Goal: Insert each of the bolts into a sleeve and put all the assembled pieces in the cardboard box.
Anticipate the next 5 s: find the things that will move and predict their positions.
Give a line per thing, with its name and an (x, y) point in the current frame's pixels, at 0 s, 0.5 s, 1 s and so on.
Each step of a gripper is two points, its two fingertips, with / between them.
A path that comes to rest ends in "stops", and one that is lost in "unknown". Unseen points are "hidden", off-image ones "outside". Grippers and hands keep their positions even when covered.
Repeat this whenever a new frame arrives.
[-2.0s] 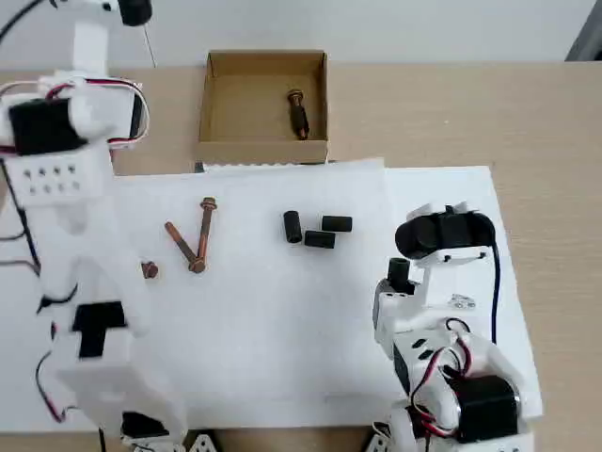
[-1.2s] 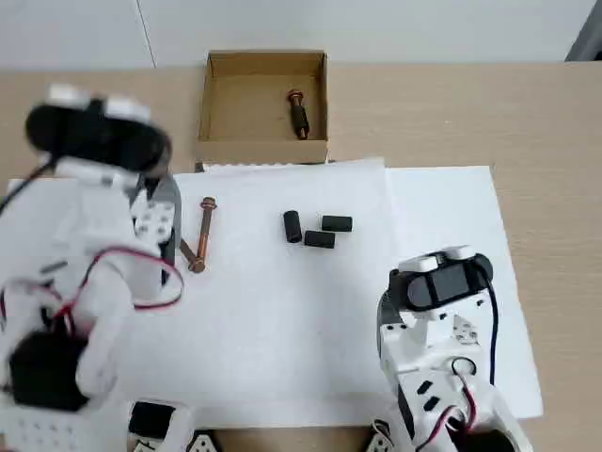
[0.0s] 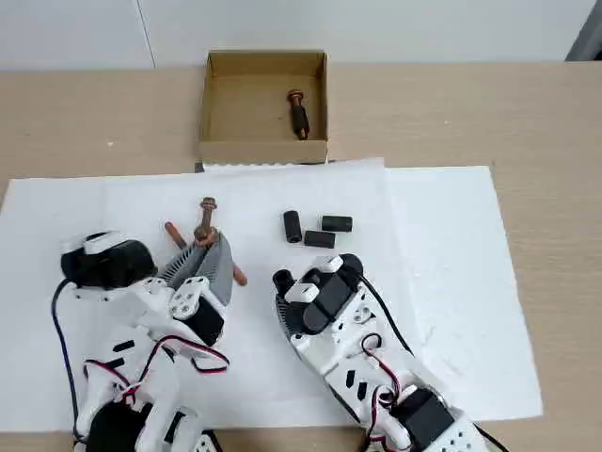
copper flange bolt: (223, 256) (228, 249) (246, 256) (251, 261) (266, 282) (271, 286) (286, 283) (343, 269) (359, 224) (334, 154) (303, 80)
black cylindrical sleeve: (286, 284) (276, 289) (274, 286) (275, 287) (276, 289) (275, 289) (286, 282) (342, 269) (357, 224) (333, 152) (302, 76)
left gripper: (200, 242)/(221, 234) (206, 235)/(226, 225) (226, 242)/(245, 233) (231, 245)/(251, 237) (249, 269)/(270, 265) (245, 263)/(279, 266) (231, 254)/(249, 258) (183, 248)/(194, 251) (177, 264)/(188, 267) (180, 271)/(191, 274) (182, 275)/(193, 277)
right gripper: (277, 296)/(297, 282) (269, 300)/(287, 283) (265, 296)/(284, 278) (265, 297)/(285, 279) (267, 297)/(287, 278) (267, 297)/(287, 278) (278, 292)/(297, 274) (330, 277)/(353, 267) (342, 236)/(367, 226) (320, 166)/(344, 158) (293, 90)/(314, 84)

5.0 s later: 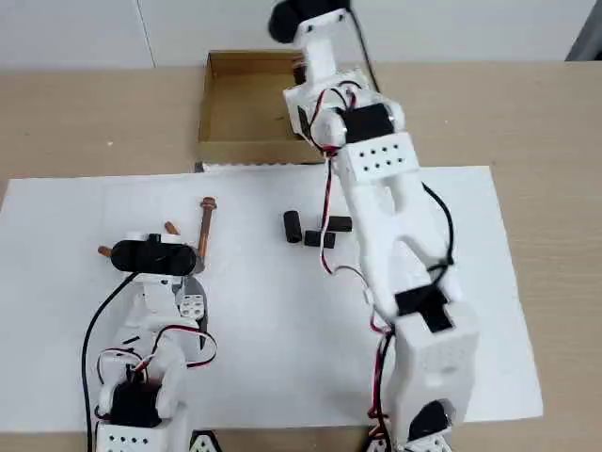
copper flange bolt: (303, 80) hidden hidden hidden (298, 118) (298, 118) (298, 118) hidden hidden hidden (298, 118)
black cylindrical sleeve: (302, 76) hidden hidden hidden (296, 113) (296, 113) (296, 113) hidden hidden hidden (296, 113)
right gripper: (293, 90)/(314, 84) (285, 111)/(305, 101) (283, 115)/(305, 104) (285, 113)/(313, 101) (296, 125)/(324, 115) (296, 122)/(325, 115) (296, 153)/(324, 150) (280, 195)/(308, 194) (274, 205)/(302, 204) (277, 213)/(301, 211) (281, 222)/(301, 219)

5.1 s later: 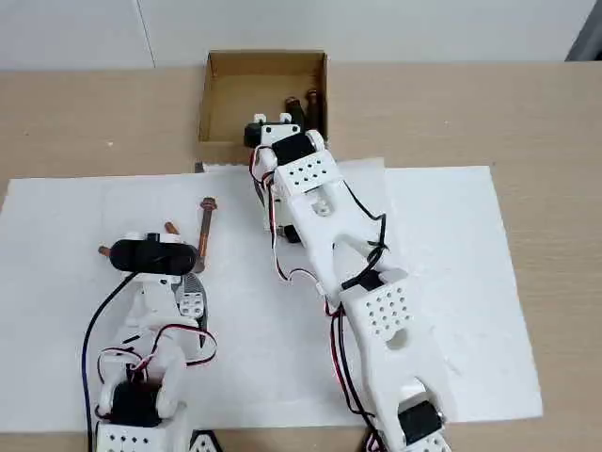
black cylindrical sleeve: (292, 227) (282, 209) hidden (409, 192) (405, 272) (402, 281) (401, 274) stops
left gripper: (182, 273)/(192, 275) (182, 273)/(192, 275) (182, 273)/(192, 275) (178, 268)/(189, 270) (165, 256)/(178, 258) (155, 239)/(176, 241) (168, 214)/(194, 215) (184, 204)/(211, 206) (192, 206)/(219, 209) (191, 208)/(217, 210) (195, 204)/(221, 207)
right gripper: (281, 223)/(301, 220) (280, 178)/(301, 174) (333, 147)/(357, 143) (396, 204)/(422, 202) (391, 278)/(416, 277) (388, 285)/(413, 285) (387, 278)/(412, 279) stops

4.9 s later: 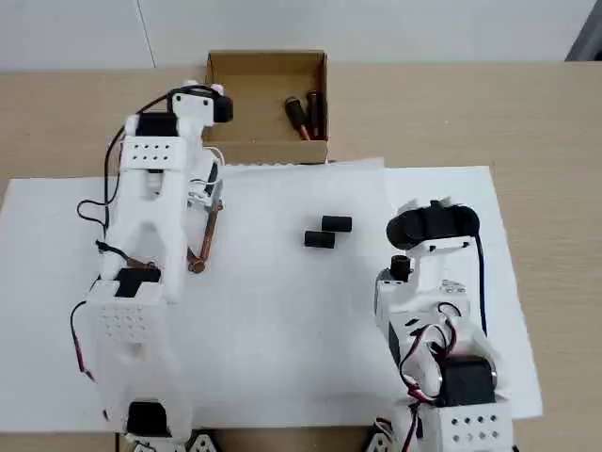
copper flange bolt: (210, 231) (209, 231) (209, 229) (210, 205) (214, 184) (218, 212) (221, 239) (229, 257) (236, 252) (236, 249) (234, 248)
black cylindrical sleeve: (400, 269) (399, 269) (398, 268) (399, 268) (399, 269) (395, 271) (391, 274) (351, 275) (304, 286) (289, 289) (282, 290)
left gripper: (195, 202)/(221, 204) (198, 214)/(223, 217) (201, 221)/(222, 225) (205, 198)/(221, 202) (208, 177)/(224, 180) (210, 208)/(227, 210) (212, 239)/(231, 240) (220, 255)/(239, 253) (223, 247)/(244, 243) (223, 243)/(243, 238) (221, 241)/(240, 235)
right gripper: (387, 273)/(411, 275) (385, 273)/(410, 274) (385, 272)/(409, 274) (386, 272)/(410, 274) (386, 273)/(410, 274) (381, 275)/(406, 276) (377, 277)/(402, 277) (339, 279)/(362, 272) (294, 294)/(315, 281) (279, 298)/(300, 282) (272, 298)/(292, 281)

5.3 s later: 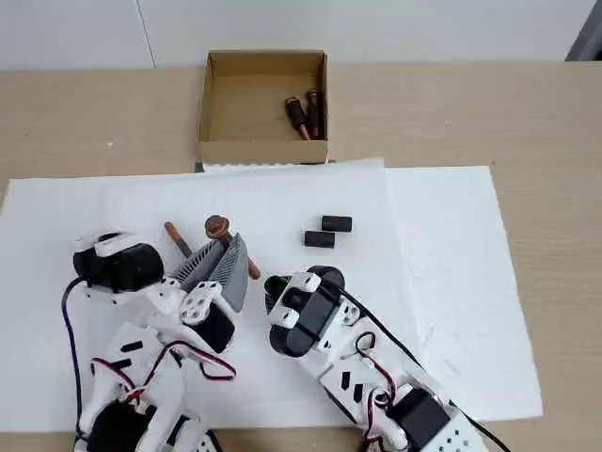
copper flange bolt: (233, 247) (244, 252) (245, 254) (247, 258) (258, 274) (269, 290) (294, 284) (319, 279) (340, 266) (340, 228) (304, 138)
black cylindrical sleeve: (278, 290) (278, 287) (272, 294) (272, 293) (273, 294) (274, 295) (298, 290) (321, 286) (341, 274) (342, 233) (305, 137)
left gripper: (220, 240)/(239, 234) (229, 244)/(247, 237) (229, 246)/(248, 240) (232, 250)/(252, 246) (241, 264)/(264, 263) (249, 277)/(277, 280) (218, 270)/(240, 273) (186, 264)/(203, 267) (162, 262)/(175, 264) (166, 274)/(178, 277) (167, 277)/(179, 280)
right gripper: (268, 299)/(288, 281) (267, 296)/(288, 277) (262, 303)/(282, 282) (262, 303)/(282, 282) (263, 304)/(283, 282) (264, 304)/(283, 282) (288, 298)/(308, 281) (311, 293)/(332, 280) (329, 280)/(352, 271) (328, 241)/(353, 230) (294, 150)/(317, 140)

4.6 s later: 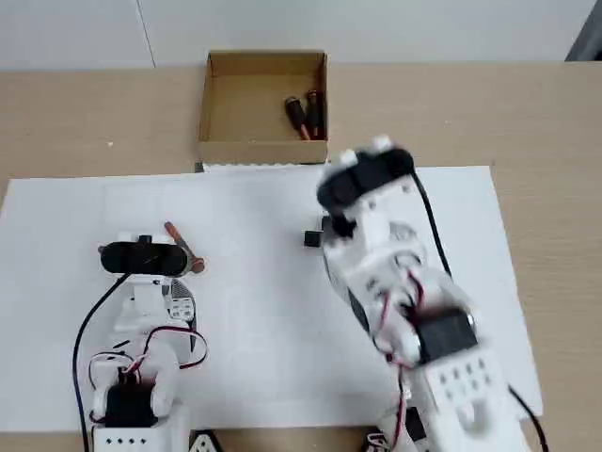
copper flange bolt: (340, 220) (295, 118) hidden hidden hidden (284, 114) stops
black cylindrical sleeve: (342, 225) (295, 115) hidden hidden hidden (286, 125) hidden (286, 125) stops
right gripper: (328, 233)/(354, 222) (285, 129)/(308, 120) (273, 122)/(293, 113) (269, 120)/(293, 108) (273, 126)/(300, 112) (293, 164)/(318, 148) (301, 210)/(321, 188) (310, 234)/(322, 208) (316, 247)/(324, 221) (318, 242)/(326, 219) (319, 234)/(327, 214)

